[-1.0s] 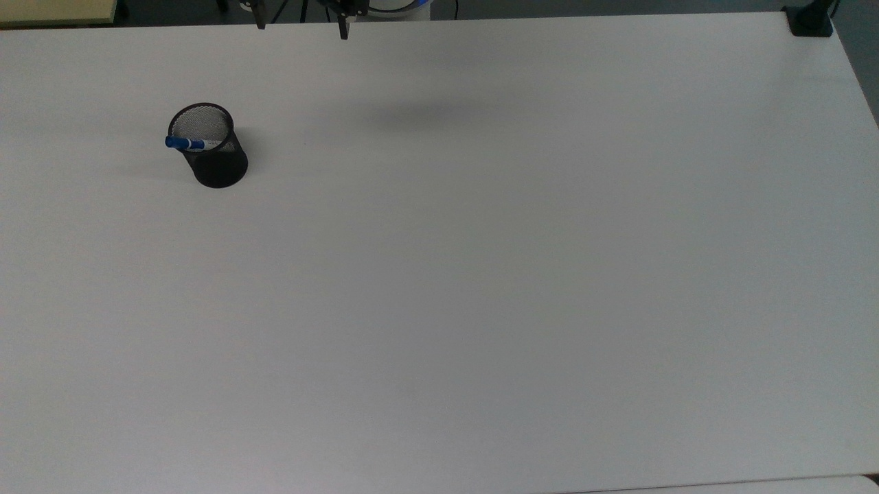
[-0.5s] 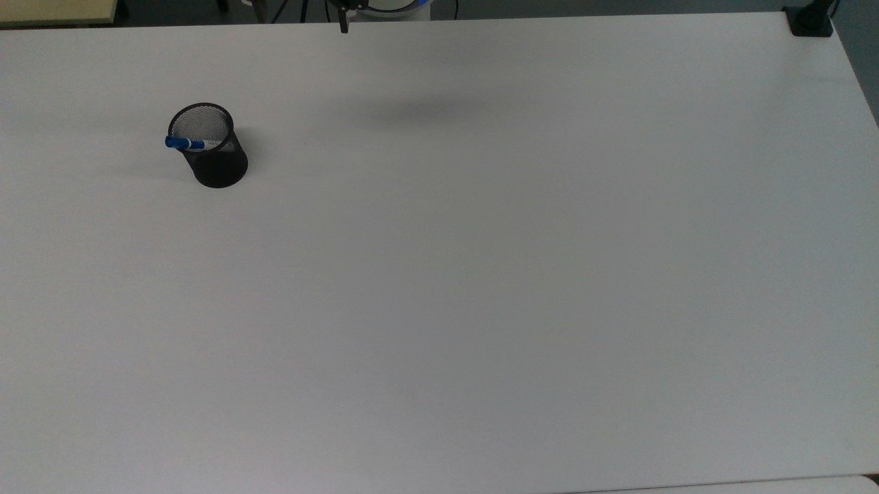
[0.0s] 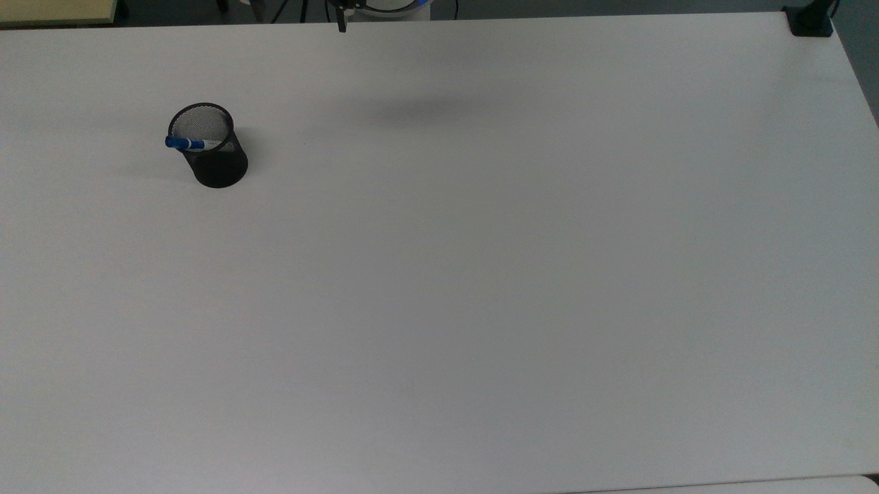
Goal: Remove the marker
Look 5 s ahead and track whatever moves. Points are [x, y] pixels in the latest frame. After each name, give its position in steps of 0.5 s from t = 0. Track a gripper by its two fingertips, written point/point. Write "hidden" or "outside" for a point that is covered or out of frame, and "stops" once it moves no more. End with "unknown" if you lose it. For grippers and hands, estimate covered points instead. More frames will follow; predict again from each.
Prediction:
blue and white marker: [200, 144] [200, 144] [200, 144] [200, 144] [200, 144] [200, 144] [200, 144] [200, 144] [200, 144] [196, 143] [182, 137]
gripper: [265, 19]/[339, 28] [267, 20]/[341, 28] [271, 21]/[345, 27] [233, 30]/[307, 40] [165, 83]/[231, 101] [132, 101]/[192, 118] [146, 131]/[200, 147] [156, 145]/[196, 157] [165, 152]/[186, 158] [167, 153]/[181, 158] [157, 150]/[168, 153]

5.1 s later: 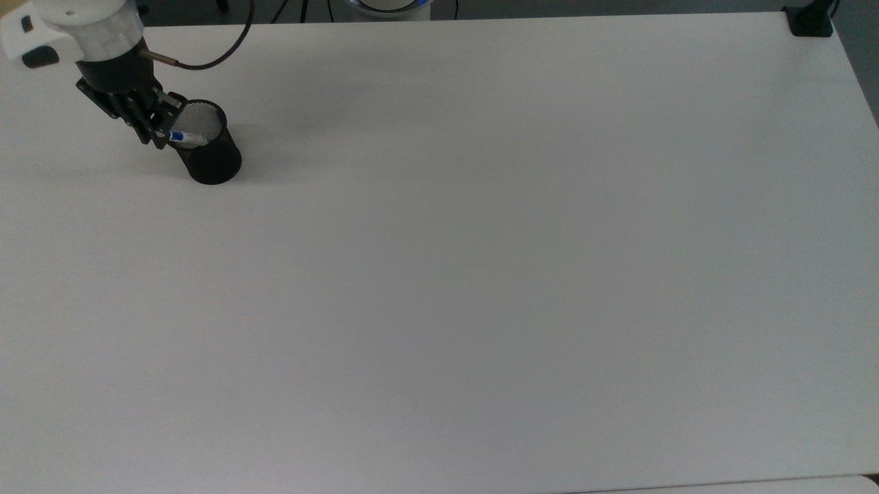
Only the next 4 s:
blue and white marker: [179, 136] [162, 95] [262, 89] [346, 99] hidden [390, 170] stops
gripper: [150, 144]/[162, 148] [117, 95]/[130, 99] [244, 94]/[257, 95] [357, 137]/[369, 136] [382, 163]/[395, 161] [386, 189]/[411, 189] [340, 164]/[406, 170] [294, 71]/[367, 80] [275, 56]/[349, 66]

